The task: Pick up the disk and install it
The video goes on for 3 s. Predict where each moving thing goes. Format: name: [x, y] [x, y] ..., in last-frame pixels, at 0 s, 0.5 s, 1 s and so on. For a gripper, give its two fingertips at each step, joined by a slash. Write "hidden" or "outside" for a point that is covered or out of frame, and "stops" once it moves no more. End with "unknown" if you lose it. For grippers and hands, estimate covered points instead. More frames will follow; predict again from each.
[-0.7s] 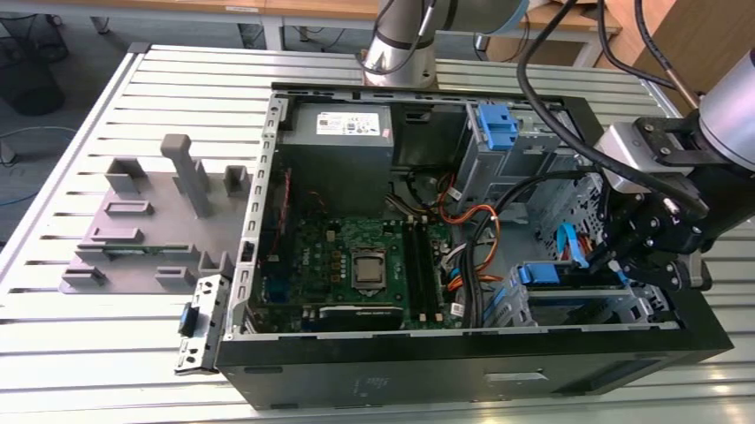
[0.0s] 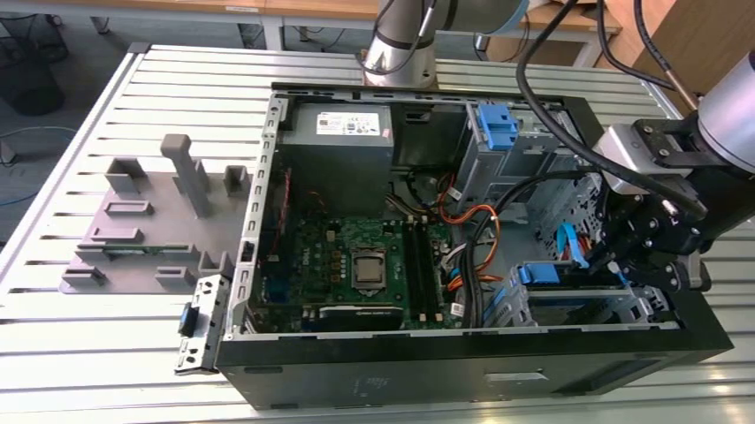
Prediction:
gripper: [589, 265]/[626, 277] [592, 256]/[632, 274] [596, 249]/[637, 269] [599, 246]/[641, 262] [601, 243]/[646, 259] stops

